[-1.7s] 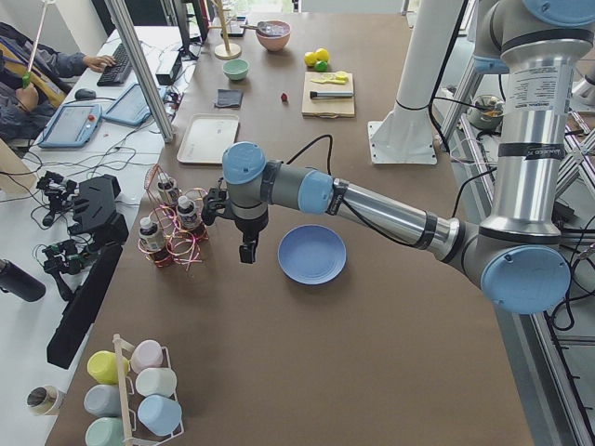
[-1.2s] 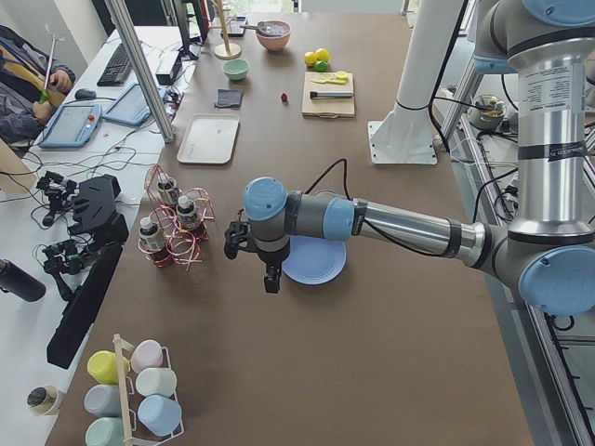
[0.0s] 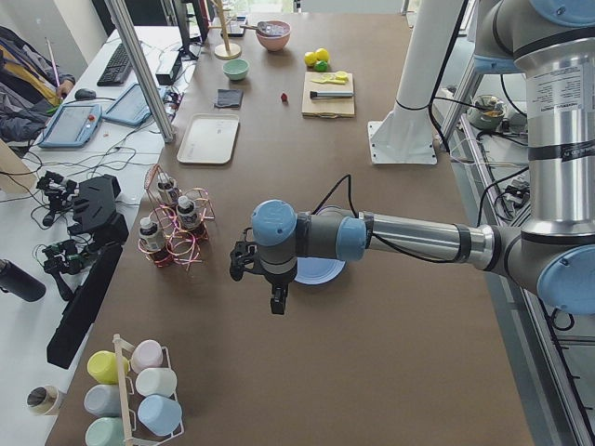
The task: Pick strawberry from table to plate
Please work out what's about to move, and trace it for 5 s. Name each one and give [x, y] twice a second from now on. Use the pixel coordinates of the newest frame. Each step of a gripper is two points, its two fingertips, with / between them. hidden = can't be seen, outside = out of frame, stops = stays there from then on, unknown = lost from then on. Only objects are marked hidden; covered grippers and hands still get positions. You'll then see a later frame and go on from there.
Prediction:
blue plate: [311, 254] [311, 254] [311, 254] [311, 254] [311, 254] [311, 254] [311, 254] [312, 252] [313, 248] [307, 216] [298, 171]
robot's left gripper: [281, 308]/[286, 276] [281, 303]/[286, 270] [279, 302]/[285, 270] [279, 297]/[284, 267] [286, 301]/[290, 272] [292, 294]/[294, 269] [295, 291]/[298, 269] [300, 286]/[304, 268] [304, 280]/[305, 274] [306, 259]/[307, 257] [292, 199]/[292, 198]

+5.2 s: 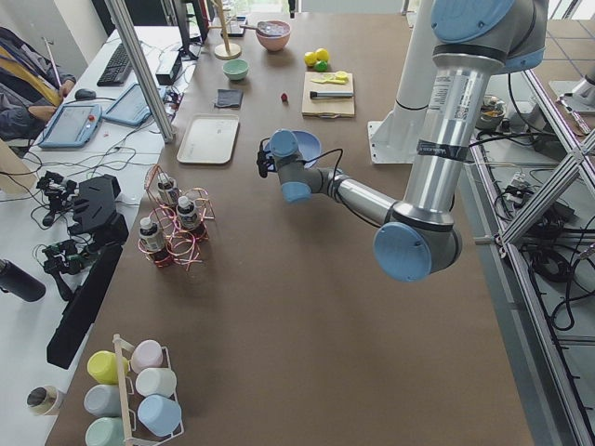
blue plate: [294, 150] [294, 143] [295, 136] stops
red strawberry: [284, 97] [284, 97] [284, 97] [284, 97] [284, 97] [284, 97] [283, 97] [281, 96] [280, 96] [286, 113] [292, 128]
robot's left gripper: [292, 177]/[292, 176] [296, 158]/[296, 157] [298, 154]/[298, 153] [295, 155]/[295, 154] [295, 155]/[295, 154] [296, 160]/[294, 148] [296, 159]/[294, 148] [295, 158]/[293, 147] [286, 163]/[284, 151] [273, 192]/[273, 179] [268, 214]/[269, 200]
robot's right gripper: [293, 20]/[292, 15] [289, 43]/[288, 37] [287, 66]/[286, 58] [282, 86]/[281, 77] [283, 96]/[282, 87] [284, 100]/[284, 91] [285, 102]/[284, 94] [284, 101]/[284, 98] [281, 103]/[281, 99] [286, 117]/[287, 114] [291, 133]/[292, 129]

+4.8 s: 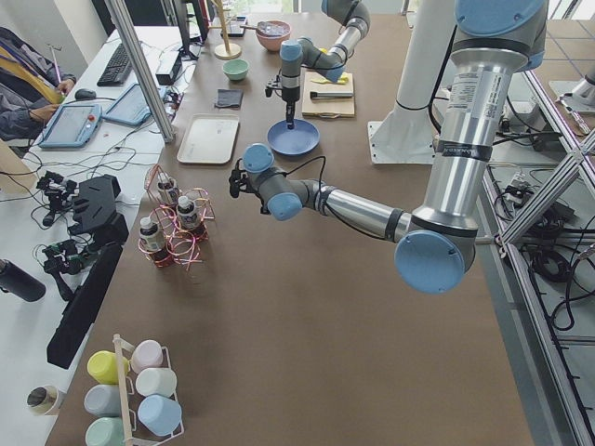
red strawberry: [290, 125] [295, 132] [297, 137] stops
robot's left gripper: [268, 211]/[269, 197] [268, 217]/[270, 201] [269, 216]/[270, 199] [269, 214]/[270, 197] [261, 219]/[264, 201] [244, 249]/[252, 227] [244, 286]/[256, 255] [253, 299]/[264, 267] [256, 301]/[265, 267] [259, 307]/[268, 273] [260, 301]/[267, 266]
robot's right gripper: [290, 129]/[291, 125] [295, 138]/[295, 134] [297, 140]/[298, 135] [287, 127]/[290, 117] [273, 77]/[273, 69] [271, 34]/[268, 27] [277, 6]/outside [284, 1]/outside [292, 1]/outside stops

